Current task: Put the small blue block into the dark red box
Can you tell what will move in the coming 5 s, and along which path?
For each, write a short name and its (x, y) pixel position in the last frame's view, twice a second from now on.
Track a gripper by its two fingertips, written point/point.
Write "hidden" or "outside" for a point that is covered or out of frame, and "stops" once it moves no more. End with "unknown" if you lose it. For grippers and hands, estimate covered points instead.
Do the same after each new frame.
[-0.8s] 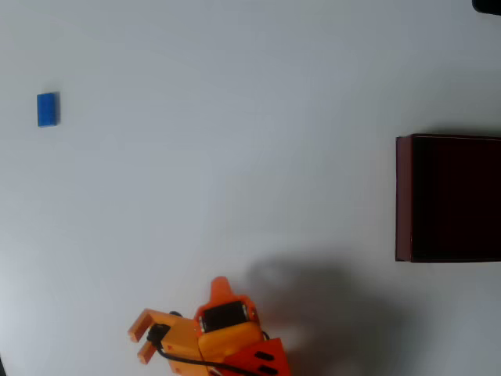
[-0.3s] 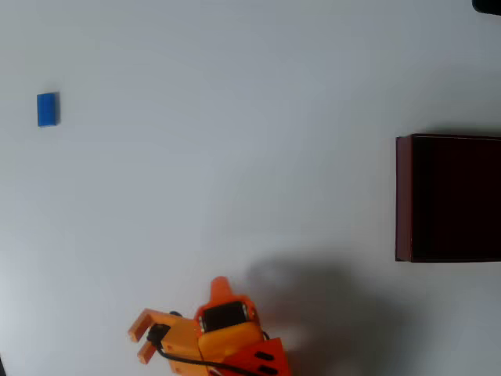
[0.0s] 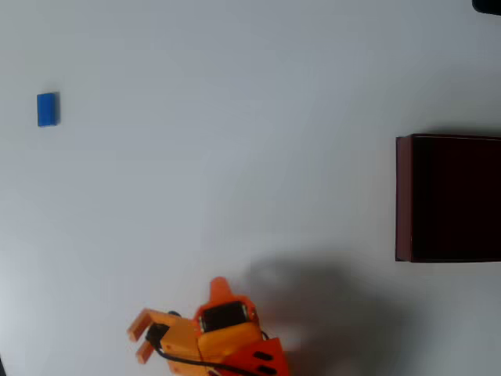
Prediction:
gripper: (220, 286)/(220, 286) (217, 291)/(223, 280) (182, 277)/(205, 268) (128, 264)/(153, 262) (95, 234)/(119, 233) (52, 209)/(79, 206) (30, 173)/(56, 168) (25, 154)/(51, 149) (18, 137)/(44, 131) (30, 123)/(55, 116) (31, 124)/(56, 117)

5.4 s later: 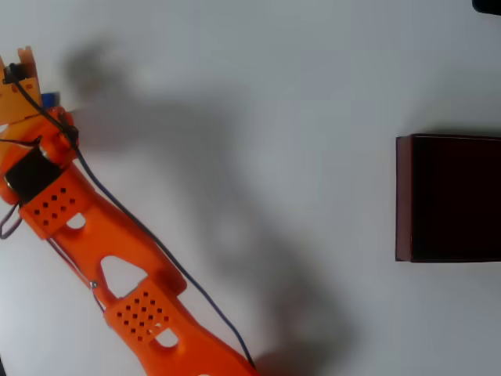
small blue block: (47, 110) (47, 110) hidden hidden hidden (268, 202) (356, 253) (436, 227) hidden hidden (453, 219)
gripper: (33, 125)/(58, 118) (32, 121)/(56, 115) (28, 114)/(36, 112) (61, 121)/(69, 117) (107, 103)/(114, 95) (267, 208)/(277, 202) (352, 254)/(362, 252) (431, 231)/(440, 229) (448, 224)/(470, 218) (368, 206)/(390, 185) (227, 267)/(227, 261)

